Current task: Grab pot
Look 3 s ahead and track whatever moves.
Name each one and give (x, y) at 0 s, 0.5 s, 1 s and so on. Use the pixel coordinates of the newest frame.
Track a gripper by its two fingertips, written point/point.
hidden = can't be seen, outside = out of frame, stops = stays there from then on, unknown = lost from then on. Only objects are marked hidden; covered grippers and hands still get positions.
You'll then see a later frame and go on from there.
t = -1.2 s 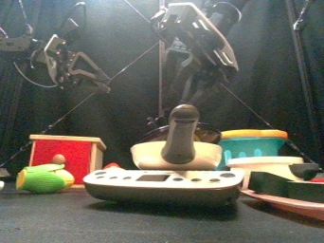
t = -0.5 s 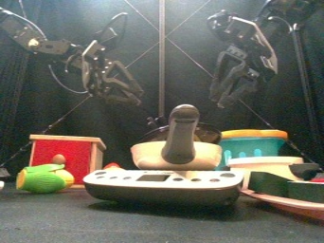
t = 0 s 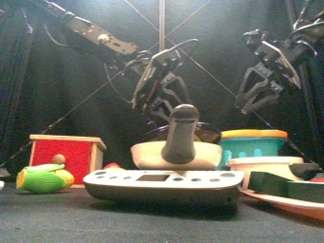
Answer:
cream pot with dark handle: (268, 172) (268, 172) (268, 172) (268, 172) (267, 171) (264, 166) (261, 160)
dark transparent lid: (179, 135) (179, 135) (179, 135) (179, 135) (179, 135) (177, 135) (170, 135)
robot's left gripper: (184, 127)/(197, 111) (215, 143)/(235, 121) (212, 161)/(234, 141) (217, 168)/(239, 149) (216, 174)/(236, 159) (215, 177)/(232, 165) (218, 175)/(227, 168)
robot's right gripper: (237, 99)/(247, 110) (262, 110)/(272, 121) (262, 106)/(270, 117) stops

